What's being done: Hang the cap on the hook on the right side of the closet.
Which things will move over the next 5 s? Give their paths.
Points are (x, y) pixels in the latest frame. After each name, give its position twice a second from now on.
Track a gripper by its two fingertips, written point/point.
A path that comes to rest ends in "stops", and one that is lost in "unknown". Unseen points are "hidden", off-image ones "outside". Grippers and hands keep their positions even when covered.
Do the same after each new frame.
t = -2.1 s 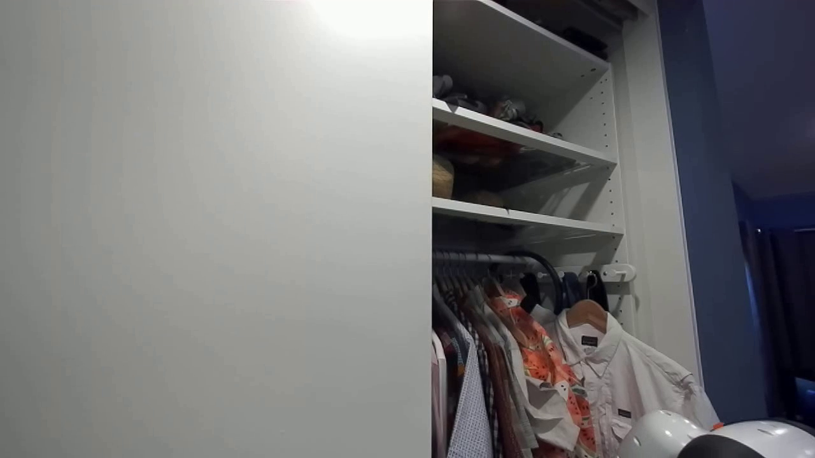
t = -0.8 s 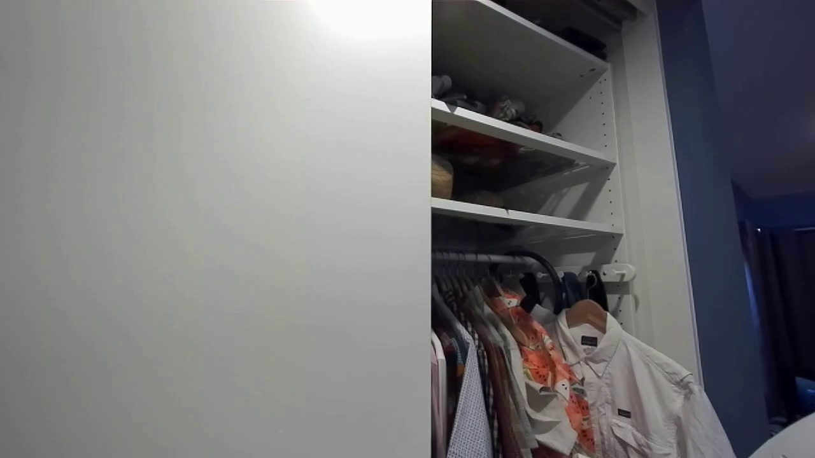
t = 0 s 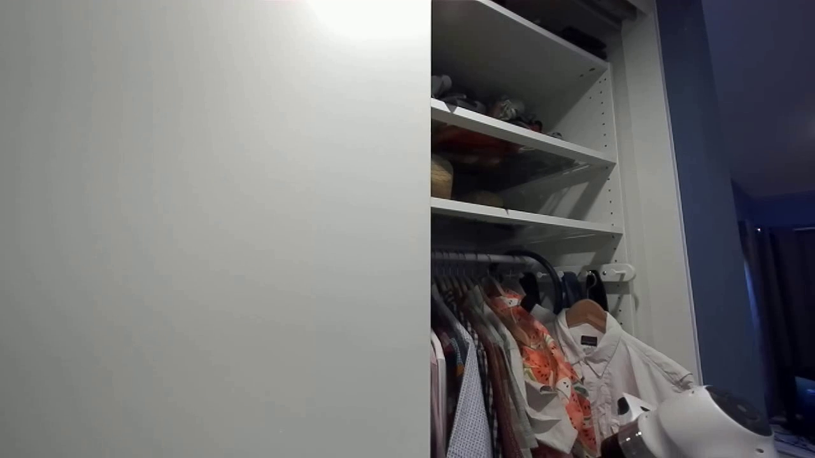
khaki baseball cap: hidden (641, 449) (628, 404) (615, 355) (611, 332) (608, 316) (605, 311) (602, 313) (607, 311) (617, 307) (627, 304)
gripper: outside (632, 422)/(629, 424) (622, 415)/(619, 416) (618, 308)/(614, 310) (615, 284)/(612, 285) (626, 265)/(622, 266) (611, 253)/(607, 255) (605, 261)/(601, 263) (606, 274)/(603, 277) (595, 253)/(592, 256) (621, 247)/(618, 250)

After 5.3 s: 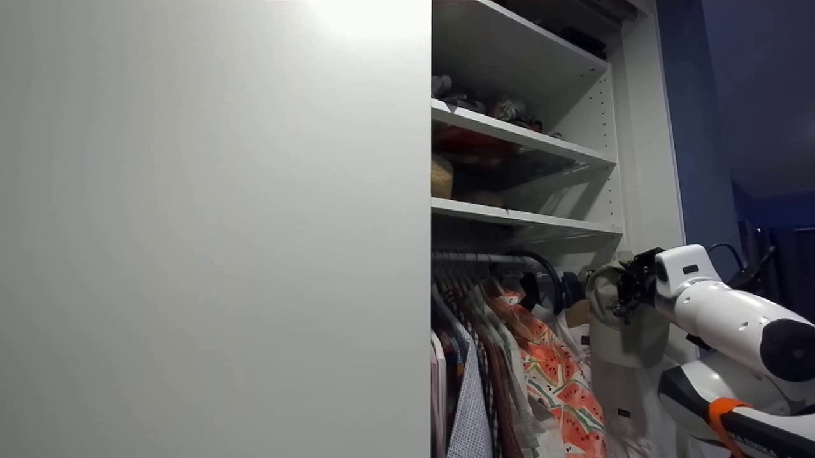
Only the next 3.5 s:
khaki baseball cap: (627, 314) (626, 320) (614, 316) (621, 310) (618, 308) (613, 302) (616, 307) (619, 311)

